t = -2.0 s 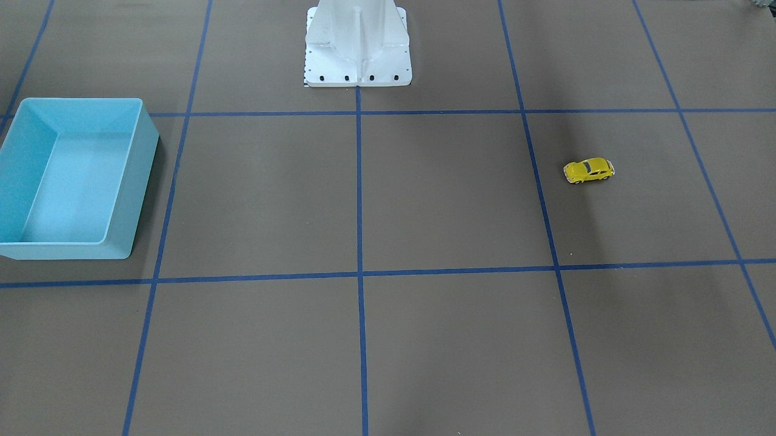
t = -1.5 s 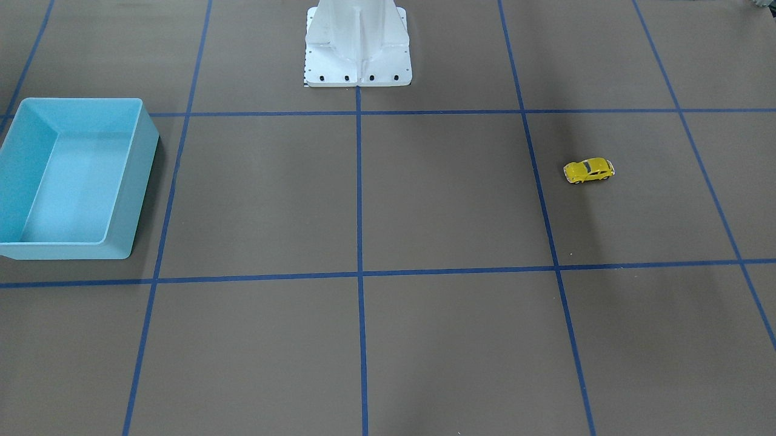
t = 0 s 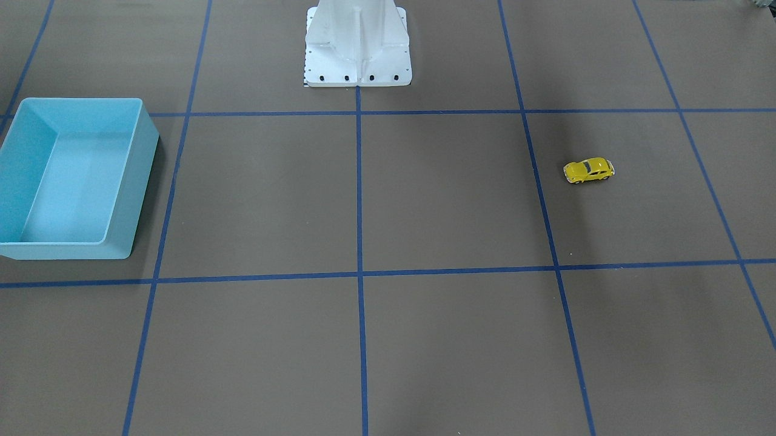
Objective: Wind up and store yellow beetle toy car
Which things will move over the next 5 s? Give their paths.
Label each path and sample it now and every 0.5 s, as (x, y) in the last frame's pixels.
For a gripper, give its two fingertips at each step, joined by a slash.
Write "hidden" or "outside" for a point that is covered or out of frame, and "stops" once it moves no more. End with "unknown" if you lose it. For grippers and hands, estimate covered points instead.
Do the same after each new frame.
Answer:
robot's left gripper: outside outside/(748, 127) (713, 134)/(670, 108) (663, 150)/(635, 117) (614, 162)/(598, 127) (606, 176)/(592, 141) (605, 188)/(591, 153) (603, 191)/(589, 156) (593, 190)/(581, 156) (584, 186)/(574, 152) (595, 193)/(580, 161)

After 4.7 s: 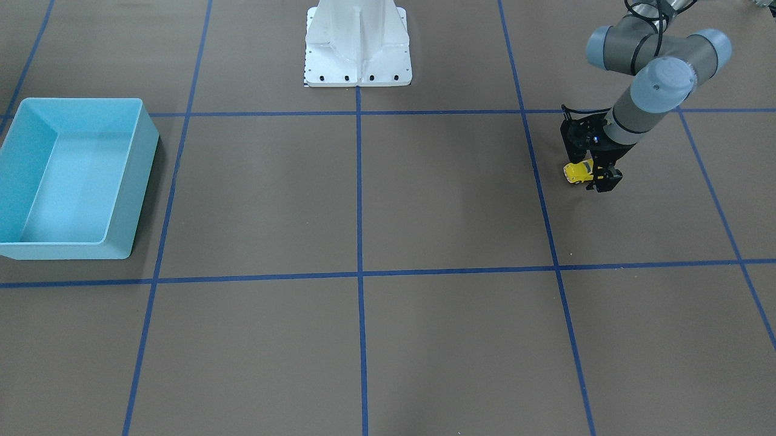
yellow beetle toy car: (589, 171) (589, 171) (589, 171) (589, 171) (588, 168) (586, 166) (583, 159) (578, 151) (576, 153) (575, 158) (576, 160)
robot's left gripper: (588, 188)/(577, 155) (599, 195)/(582, 163) (591, 192)/(575, 161) (583, 187)/(569, 155) (586, 185)/(572, 153) (581, 180)/(572, 158) (576, 173)/(569, 156) (570, 162)/(564, 144) (566, 166)/(560, 148) (564, 173)/(558, 155) (565, 173)/(559, 155)

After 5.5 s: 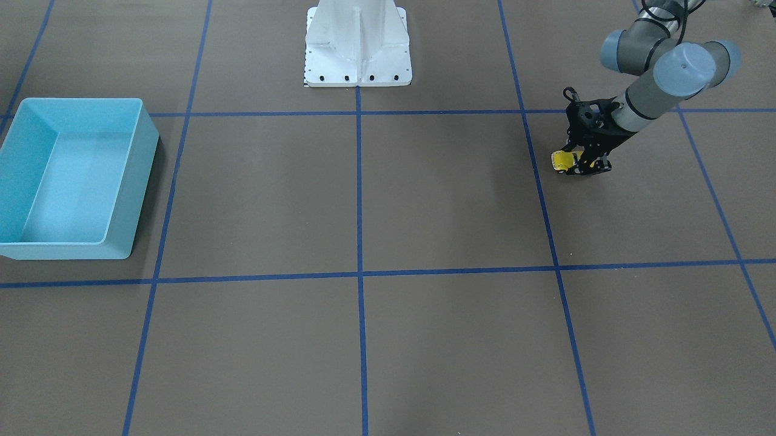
yellow beetle toy car: (577, 161) (582, 161) (591, 162) (604, 164) (620, 165) (639, 167) (658, 168) (649, 168) (620, 167) (498, 161) (370, 155)
robot's left gripper: (567, 174)/(561, 155) (570, 174)/(564, 156) (580, 175)/(574, 157) (593, 177)/(588, 158) (609, 177)/(603, 159) (628, 178)/(622, 160) (647, 179)/(641, 161) (664, 181)/(658, 161) (679, 182)/(667, 149) stops

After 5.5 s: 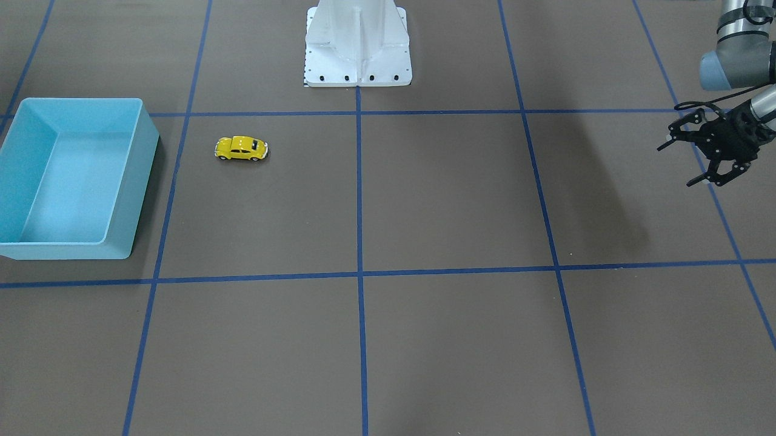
yellow beetle toy car: (241, 149) (227, 148) (215, 148) stops
robot's left gripper: (686, 184)/(658, 152) (713, 189)/(678, 165) (750, 193)/(711, 181) outside/(756, 173) outside stops
robot's right gripper: outside outside outside (36, 143)/outside (84, 137)/(36, 160) (144, 127)/(101, 154) (190, 118)/(155, 147) (218, 108)/(194, 139) (229, 121)/(212, 152) (230, 128)/(215, 158) (232, 126)/(218, 155)

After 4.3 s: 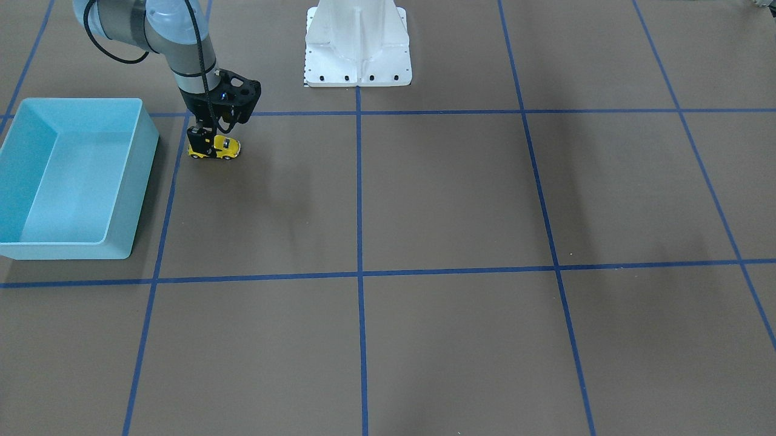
yellow beetle toy car: (215, 148) (215, 148) (214, 147) (207, 141) (192, 131) (153, 113) (115, 143) (107, 155) (105, 163) (104, 170) (104, 170)
robot's right gripper: (230, 126)/(214, 157) (231, 126)/(217, 156) (230, 129)/(218, 156) (223, 140)/(217, 155) (208, 122)/(199, 136) (171, 103)/(161, 118) (119, 126)/(108, 142) (95, 166)/(93, 169) (78, 165)/(77, 166) (37, 142)/(4, 171) outside

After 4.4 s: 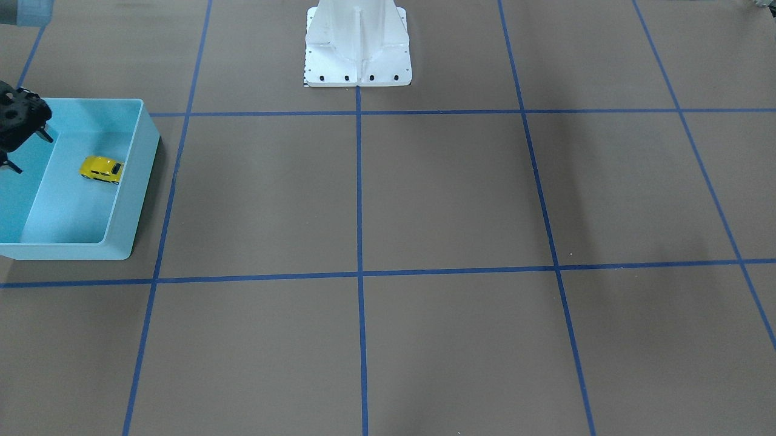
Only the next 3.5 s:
robot's right gripper: (48, 145)/(22, 170) outside outside outside outside outside outside outside

